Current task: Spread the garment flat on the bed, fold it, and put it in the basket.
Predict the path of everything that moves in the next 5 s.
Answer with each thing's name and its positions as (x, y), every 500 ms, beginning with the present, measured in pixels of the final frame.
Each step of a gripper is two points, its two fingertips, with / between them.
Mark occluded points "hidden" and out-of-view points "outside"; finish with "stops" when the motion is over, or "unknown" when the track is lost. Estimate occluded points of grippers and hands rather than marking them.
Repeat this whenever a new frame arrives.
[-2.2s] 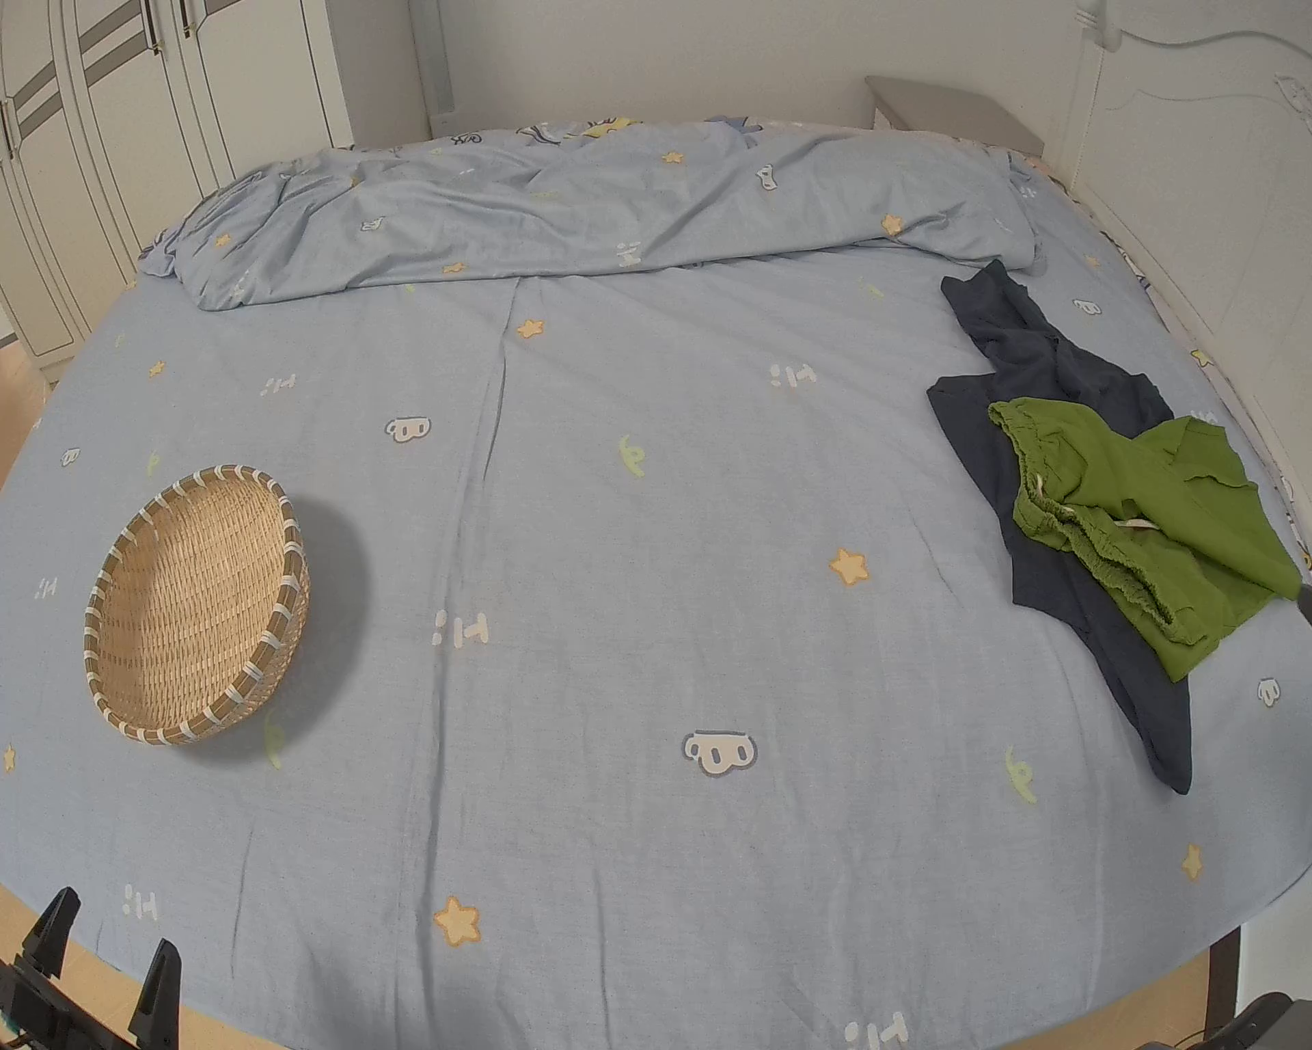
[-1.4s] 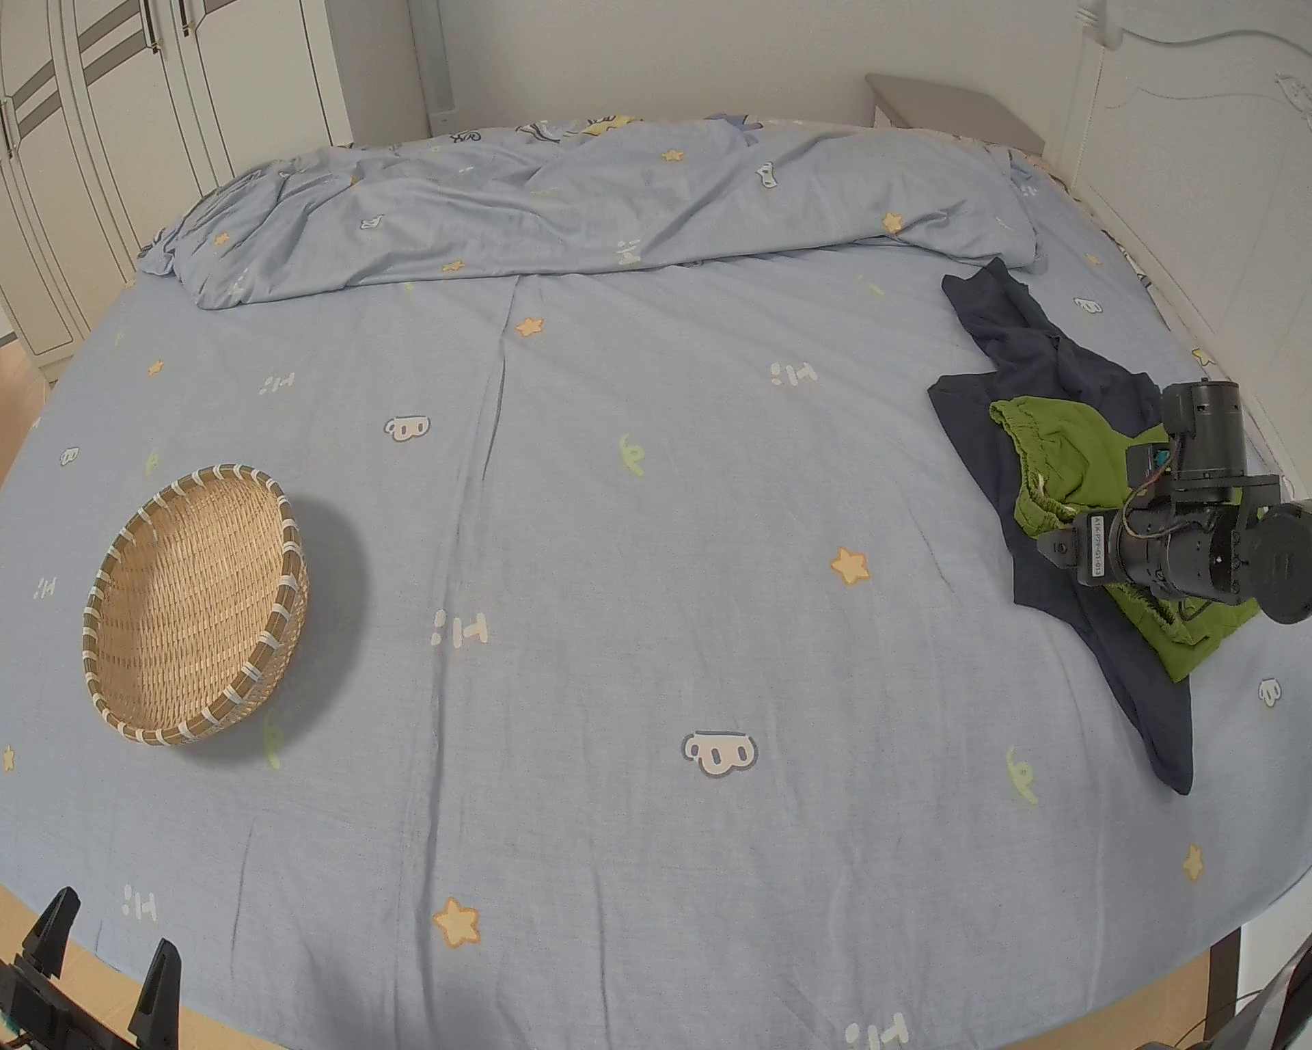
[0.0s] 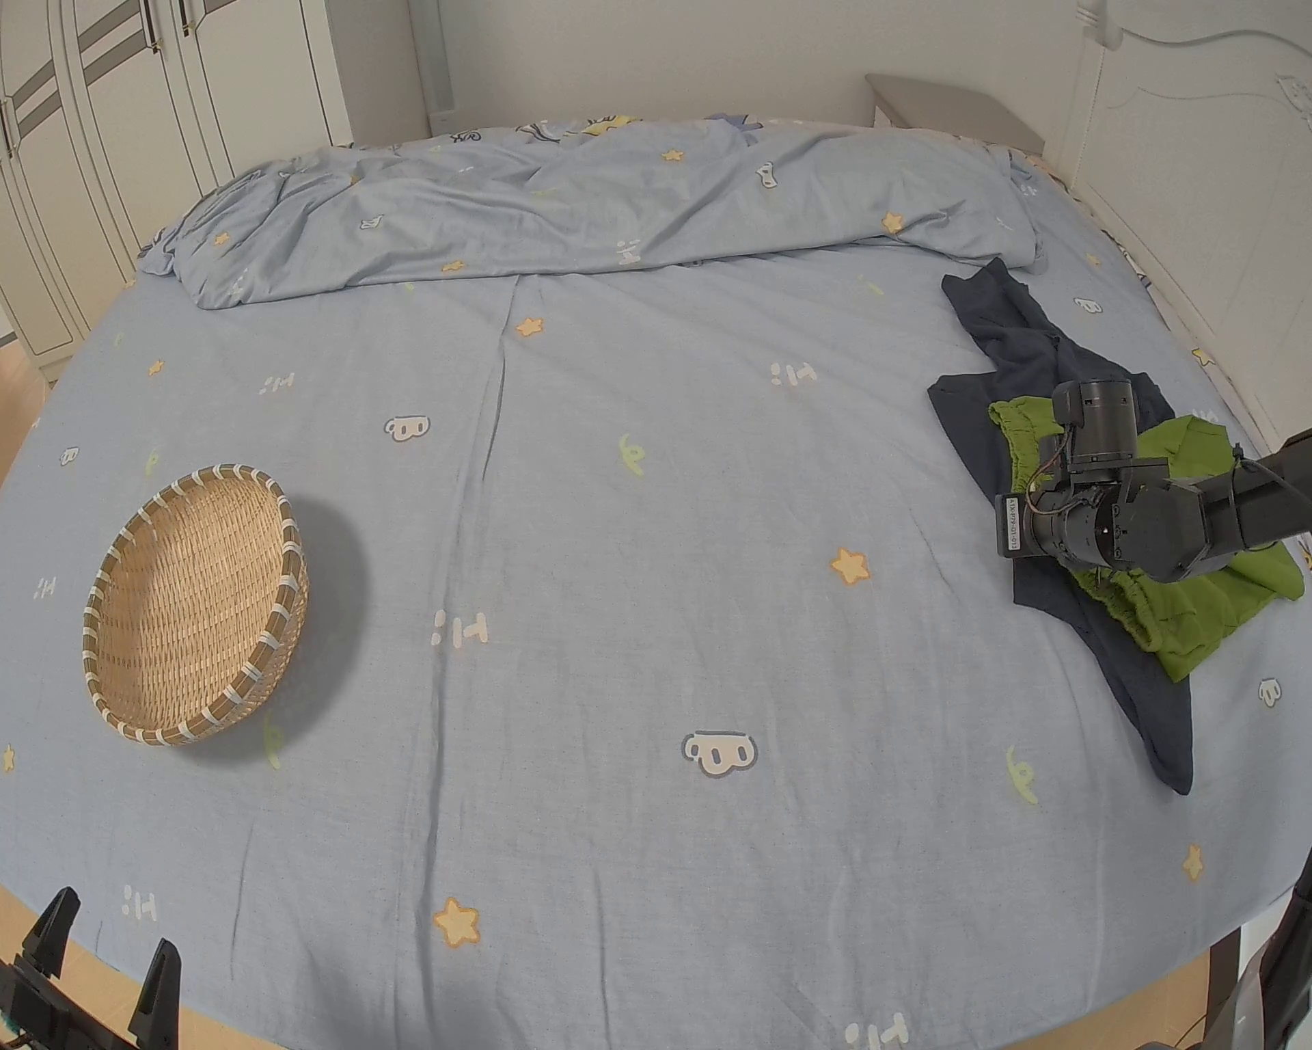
green drawstring shorts: (1154, 523) (1154, 527) (1162, 515) (1034, 554) (905, 593) (791, 645) (733, 694) (724, 703) stops
robot's left gripper: (65, 881)/(158, 937) (65, 881)/(158, 937) (65, 881)/(158, 937) (65, 881)/(158, 937) (65, 881)/(158, 937) (65, 881)/(159, 938) (67, 882)/(161, 940) outside/(43, 873) (179, 817)/(173, 847) (437, 916)/(493, 932) (477, 921)/(545, 924)
robot's right gripper: (995, 526)/(1029, 521) (1017, 511)/(1025, 510) (1068, 418)/(1077, 418) (1050, 307)/(1060, 311) (764, 399)/(778, 404) (553, 453)/(569, 457) (483, 560)/(581, 573) (522, 602)/(666, 609) (789, 551)/(901, 588) (981, 531)/(1050, 584) (1041, 536)/(1093, 585)

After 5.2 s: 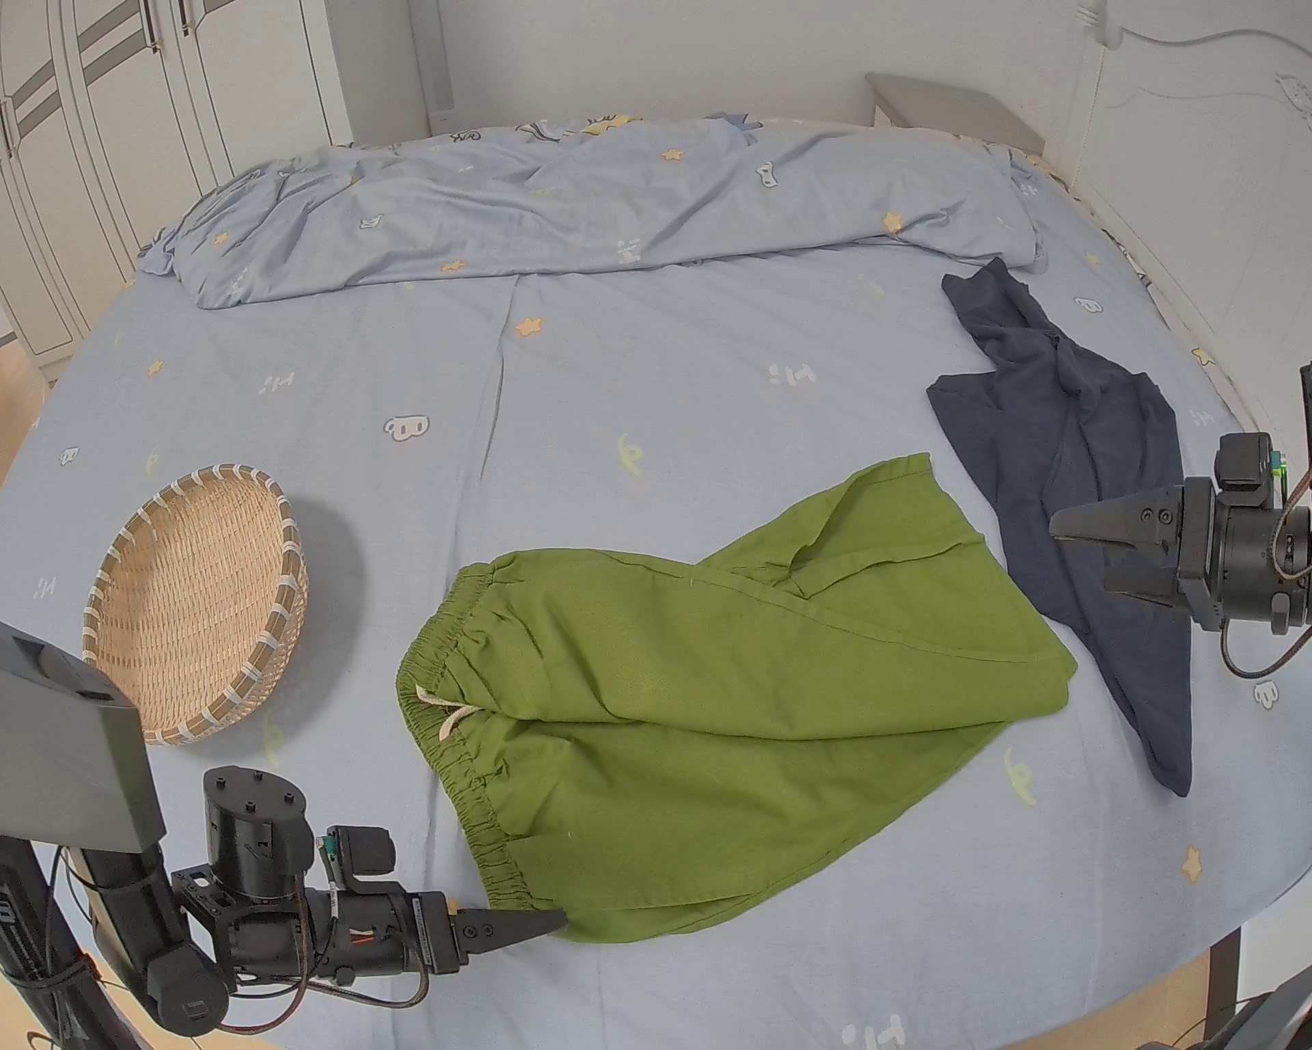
green drawstring shorts: (724, 703) (724, 703) (716, 701) (706, 700) (696, 701) (691, 701) (691, 701) (691, 701) (691, 701) (693, 710) (698, 742)
robot's left gripper: (490, 908)/(556, 908) (506, 904)/(566, 889) (520, 906)/(527, 904) (417, 884)/(422, 880) (401, 872)/(404, 868) (406, 874)/(410, 871) (407, 875)/(410, 872) (407, 876)/(410, 873) (407, 878)/(411, 875) (409, 899)/(413, 897) (394, 908)/(399, 907)
robot's right gripper: (1046, 533)/(1098, 583) (1050, 532)/(1101, 582) (1051, 534)/(1102, 583) (1074, 573)/(1124, 623) (1083, 690)/(1116, 737) (1046, 721)/(1070, 754) (1031, 722)/(1042, 756) (1021, 706)/(1029, 741) (1034, 707)/(1034, 709) (1044, 717)/(1044, 719) (1062, 792)/(1062, 794)

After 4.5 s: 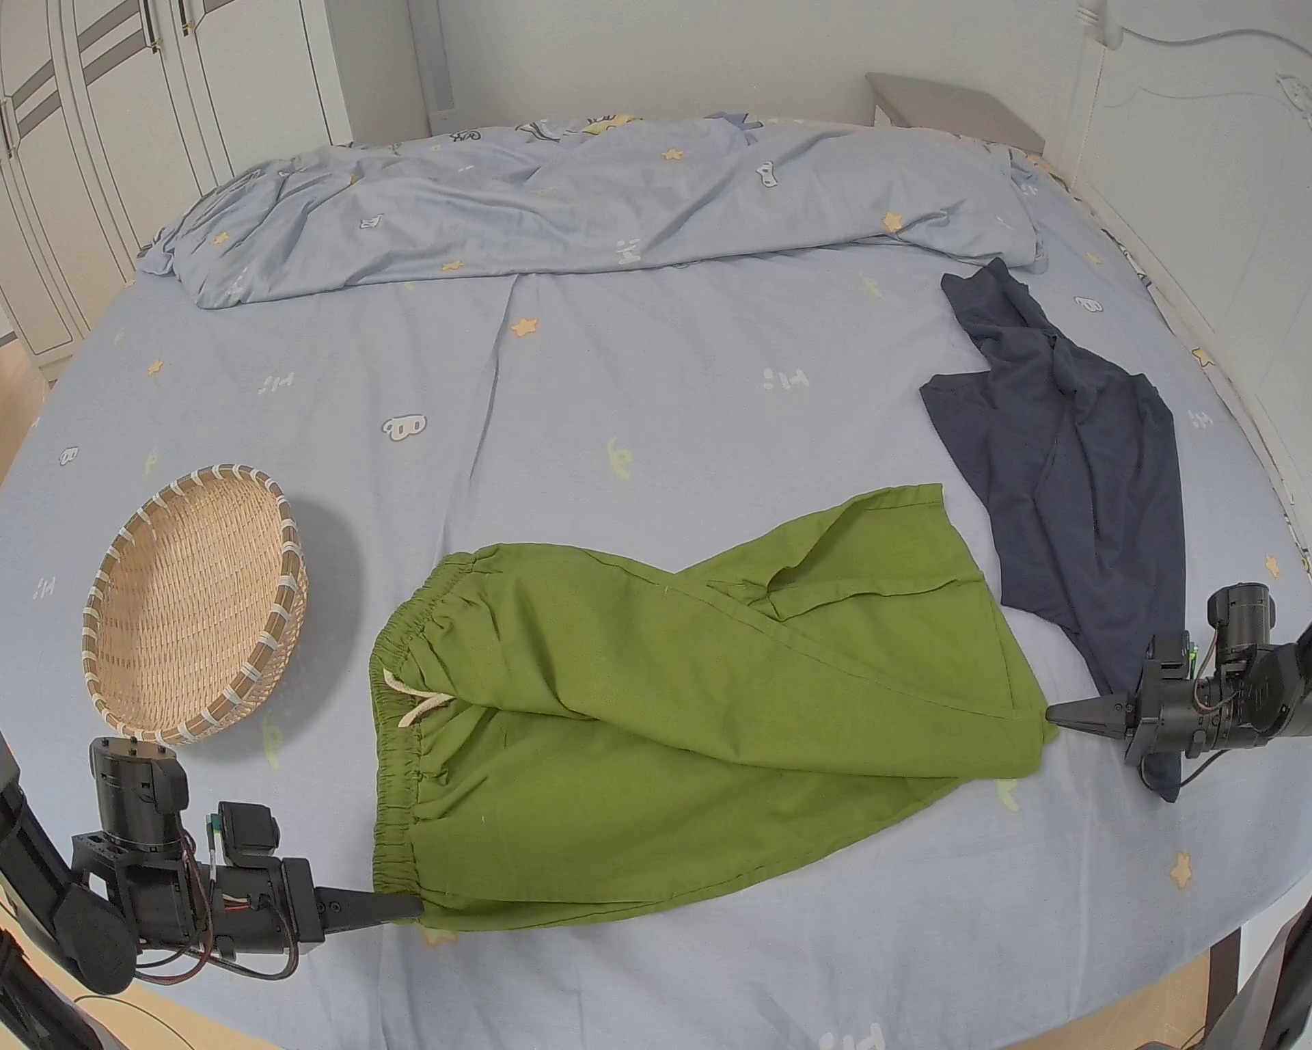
green drawstring shorts: (693, 710) (698, 742) (697, 760) stops
robot's left gripper: (409, 899)/(413, 897) (394, 908)/(399, 907) (364, 875)/(368, 873) (371, 884)/(375, 882) (361, 901)/(400, 888) (329, 876)/(368, 863) (321, 697)/(356, 674) (373, 513)/(434, 468) (452, 541)/(517, 503) (451, 578)/(516, 540) (449, 592)/(504, 561)
robot's right gripper: (1044, 717)/(1044, 719) (1062, 792)/(1062, 794) (1070, 832)/(1071, 834) (1064, 867)/(1065, 869) (1057, 859)/(1066, 882) (1070, 835)/(1081, 850) (1088, 772)/(1101, 783) (1079, 694)/(1129, 705) (1038, 711)/(1098, 700) stops

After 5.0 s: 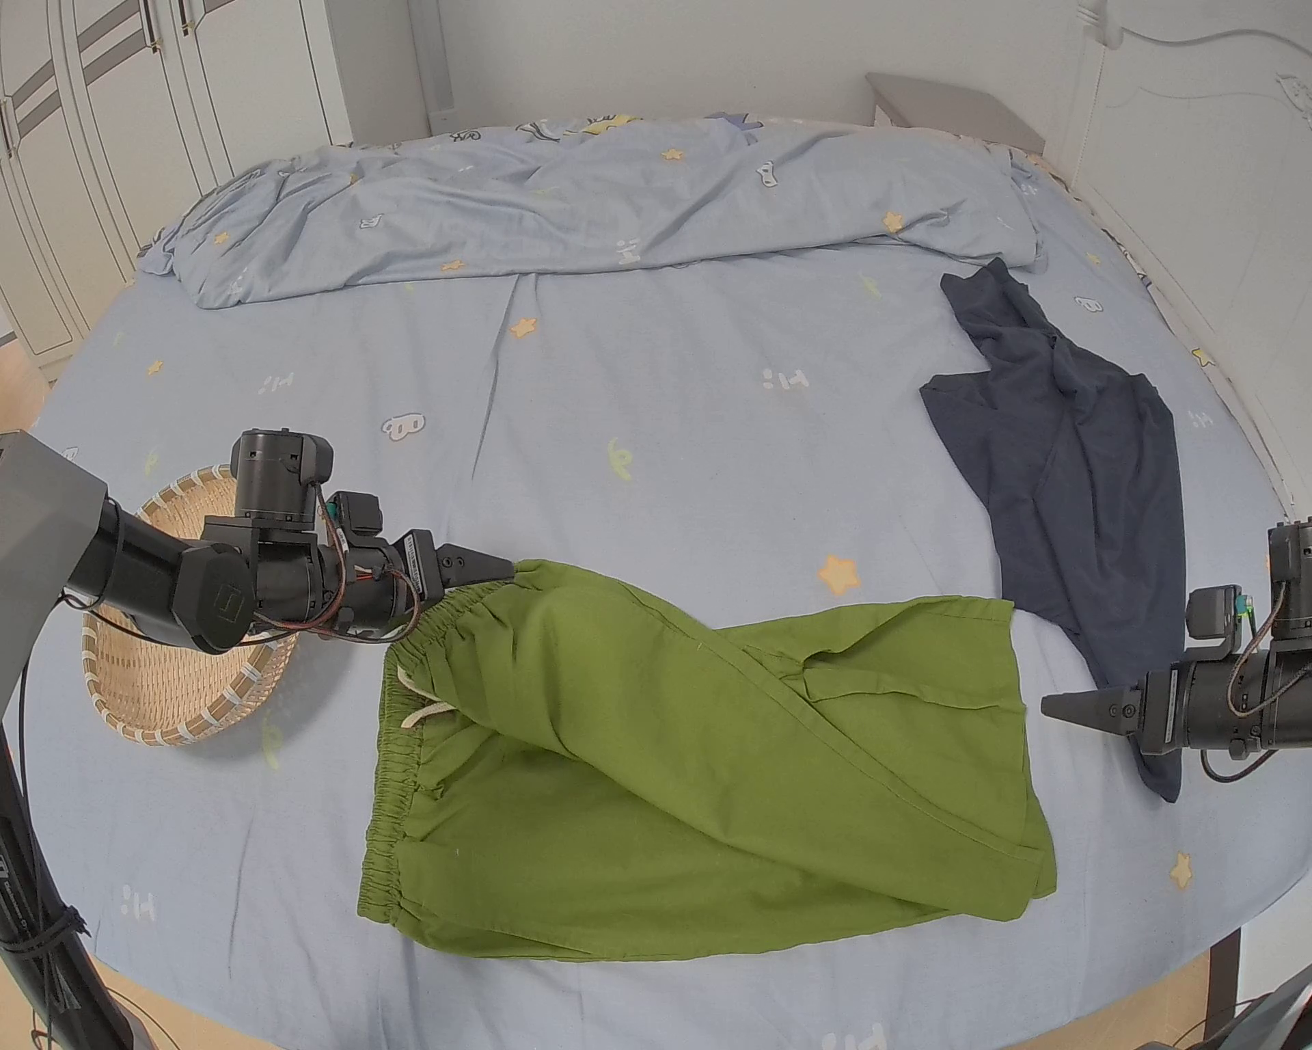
green drawstring shorts: (693, 769) (682, 757) stops
robot's left gripper: (449, 592)/(504, 561) (468, 561)/(474, 557) (430, 522)/(436, 519) (441, 537)/(447, 534) (441, 539)/(447, 536) (441, 538)/(446, 535) (442, 538)/(447, 535) (443, 540)/(448, 537) (443, 540)/(449, 537) (439, 537)/(445, 534) (431, 535)/(437, 531)
robot's right gripper: (1039, 711)/(1099, 699) (1037, 713)/(1097, 701) (1036, 717)/(1095, 712) (989, 809)/(1048, 807) (972, 832)/(1024, 832) (985, 815)/(1036, 811) (968, 845)/(1022, 841) (956, 838)/(1006, 835) (975, 840)/(992, 839) (984, 838)/(988, 837) (1033, 762)/(1037, 761)

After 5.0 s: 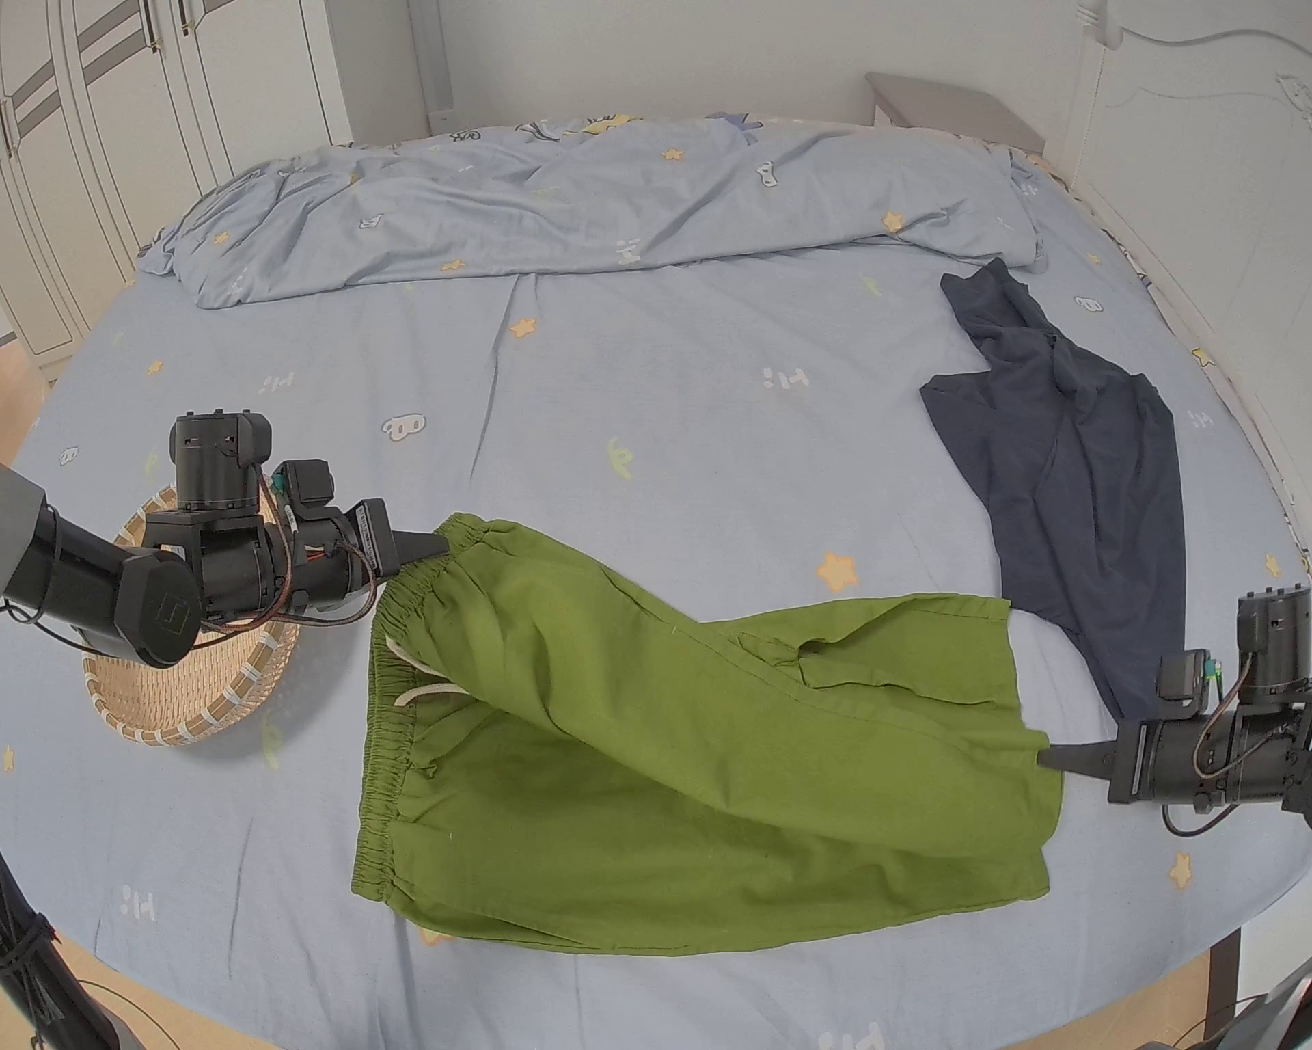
green drawstring shorts: (683, 753) (699, 726) (707, 669) (681, 693) (666, 718) (665, 715) (662, 720) (675, 745) stops
robot's left gripper: (431, 535)/(437, 531) (411, 504)/(417, 501) (387, 459)/(392, 456) (378, 457)/(383, 454) (382, 468)/(387, 465) (381, 486)/(386, 484) (348, 499)/(353, 498) (413, 564)/(418, 565) (382, 526)/(386, 526) (382, 531)/(387, 532) (383, 539)/(388, 539)
robot's right gripper: (1033, 762)/(1037, 761) (1059, 580)/(1063, 580) (1030, 419)/(1035, 420) (1015, 565)/(1020, 564) (1020, 751)/(1043, 745) (986, 749)/(1056, 730) (960, 731)/(1031, 717) (935, 730)/(1001, 714) (870, 711)/(937, 701) (835, 837)/(899, 809) (832, 887)/(895, 848)

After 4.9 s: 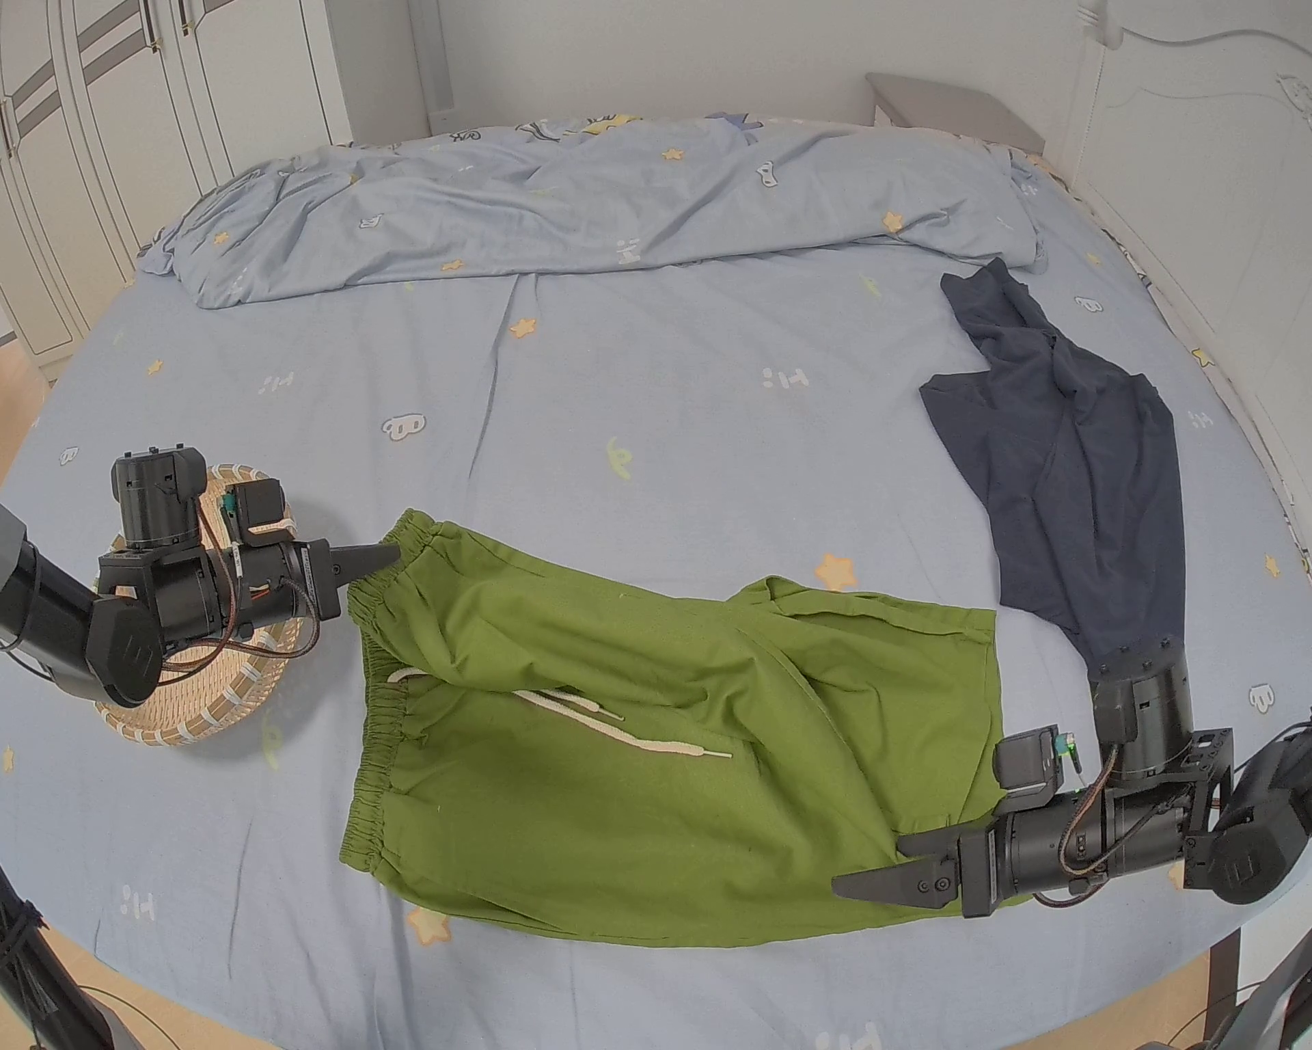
green drawstring shorts: (668, 746) (668, 746) (666, 744) (666, 744) (666, 744) (666, 744) (666, 744) (666, 738) (687, 687) (691, 665) (696, 642)
robot's left gripper: (383, 539)/(388, 539) (381, 540)/(386, 541) (372, 531)/(377, 531) (373, 533)/(379, 533) (374, 533)/(379, 533) (374, 533)/(379, 533) (373, 533)/(379, 533) (371, 524)/(375, 524) (361, 480)/(366, 478) (359, 455)/(365, 454) (364, 460)/(370, 458)
robot's right gripper: (828, 889)/(891, 851) (855, 859)/(915, 819) (892, 814)/(965, 777) (902, 786)/(954, 778) (899, 779)/(945, 787) (895, 797)/(936, 805) (922, 792)/(925, 793) (934, 651)/(938, 652) (997, 474)/(1003, 475) (975, 358)/(981, 359) (935, 330)/(941, 330)

